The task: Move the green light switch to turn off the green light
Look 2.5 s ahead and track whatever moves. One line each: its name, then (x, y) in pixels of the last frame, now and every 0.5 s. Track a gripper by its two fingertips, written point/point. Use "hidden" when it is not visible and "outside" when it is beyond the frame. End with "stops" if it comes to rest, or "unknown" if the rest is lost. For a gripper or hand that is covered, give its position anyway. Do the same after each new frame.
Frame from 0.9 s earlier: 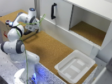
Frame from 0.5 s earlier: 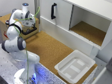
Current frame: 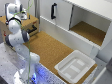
gripper: (23, 21)/(16, 21) (18, 19)/(11, 20) (16, 19)/(12, 20) (15, 20)/(15, 20) (15, 21)/(15, 21) (15, 22)/(15, 22)

